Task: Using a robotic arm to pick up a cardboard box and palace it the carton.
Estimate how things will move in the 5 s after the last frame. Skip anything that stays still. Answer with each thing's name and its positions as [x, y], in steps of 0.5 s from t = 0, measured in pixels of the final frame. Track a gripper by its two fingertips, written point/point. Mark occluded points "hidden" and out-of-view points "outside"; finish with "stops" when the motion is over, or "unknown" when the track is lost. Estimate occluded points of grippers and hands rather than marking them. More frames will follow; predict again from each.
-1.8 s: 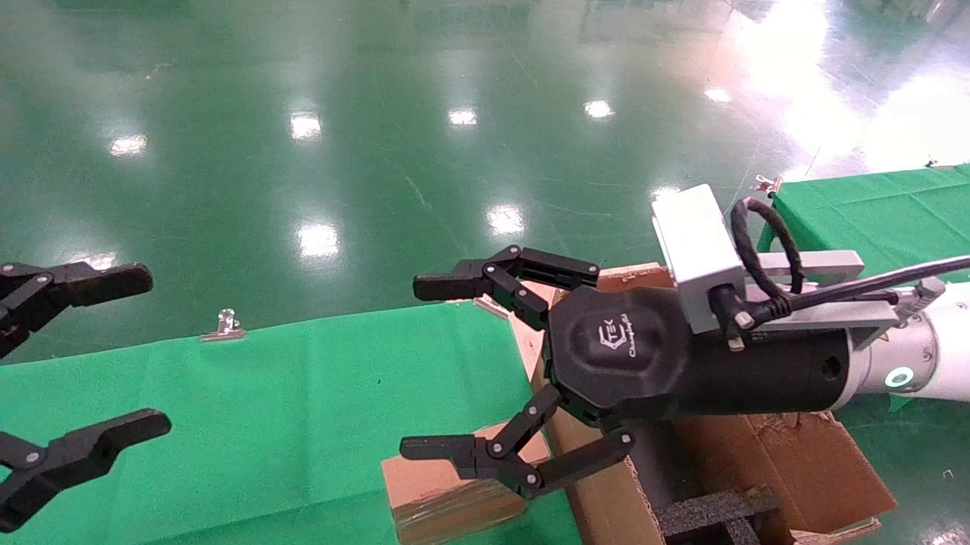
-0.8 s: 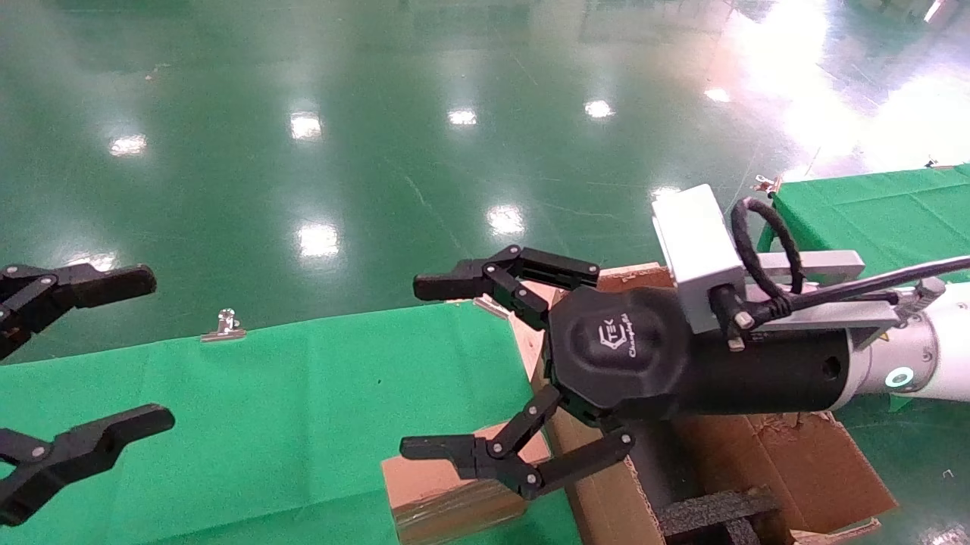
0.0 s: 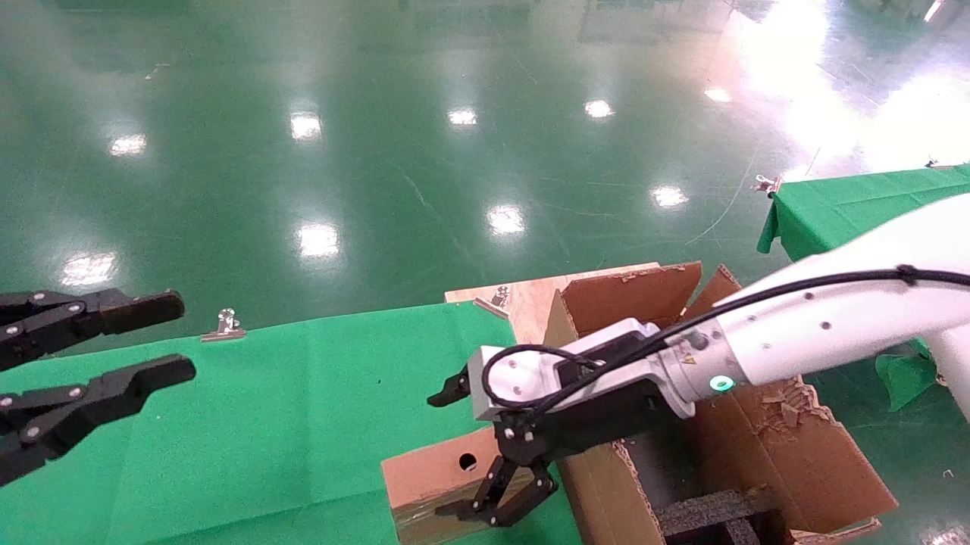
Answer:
small cardboard box: [465, 484] [465, 484] [465, 484] [465, 484] [464, 476] [459, 432] [450, 339] [504, 280] [655, 276] [762, 327] [755, 342]
robot's left gripper: [102, 379]/[89, 307] [107, 351]/[103, 329] [107, 343]/[105, 336] [107, 347]/[104, 332] [105, 369]/[94, 314] [91, 401]/[73, 295] [80, 418]/[58, 287] stops
robot's right gripper: [441, 500]/[433, 413] [475, 500]/[454, 425] [488, 494]/[461, 423] [485, 493]/[460, 427] [478, 485]/[460, 440] [469, 453]/[462, 433] [463, 326]/[458, 312] [503, 279]/[499, 264] [668, 267]/[666, 254] [769, 312]/[768, 300] [764, 328]/[766, 319]

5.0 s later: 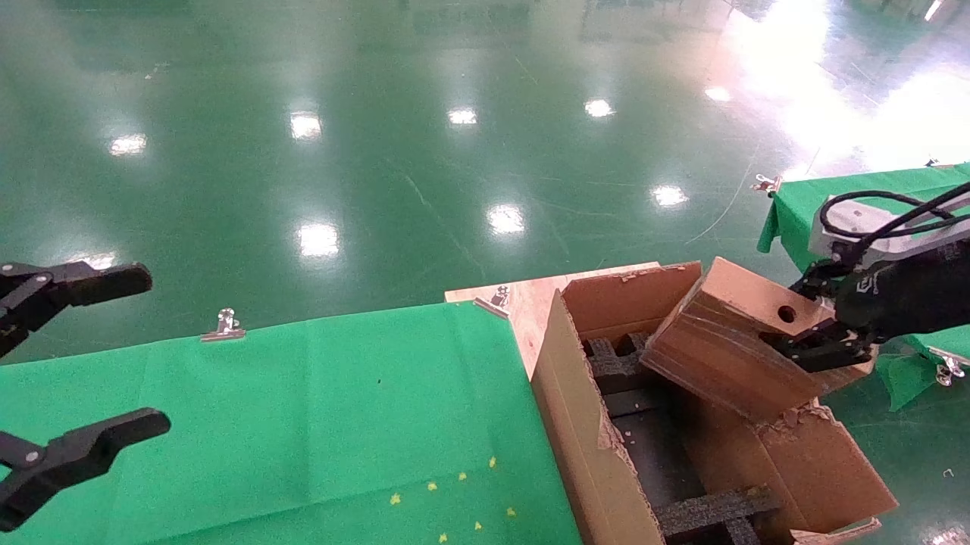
small cardboard box: [755, 342] [774, 360] [778, 370] [769, 382] [753, 395] [737, 409] [721, 418] [717, 425] [718, 425] [718, 425] [705, 448]
robot's right gripper: [764, 328]/[766, 319] [775, 338]/[782, 333] [783, 341]/[791, 337] [785, 364]/[793, 361] [762, 376]/[770, 374] [732, 391]/[739, 389] [713, 406]/[720, 404] [707, 419]/[714, 417] [705, 420]/[714, 416] [702, 408]/[724, 399] [686, 349]/[723, 333]

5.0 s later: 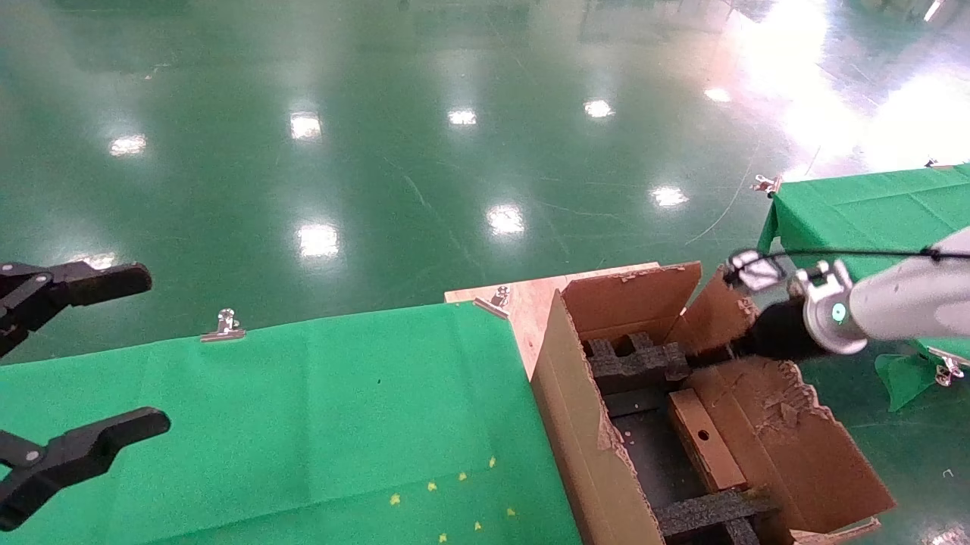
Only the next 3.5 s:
robot's right gripper: [686, 349]/[723, 333] [589, 288]/[625, 261] [547, 293]/[580, 263] [498, 309]/[528, 270] [447, 333]/[471, 276] [418, 364]/[434, 281] [420, 407]/[427, 290] [427, 424]/[431, 295]

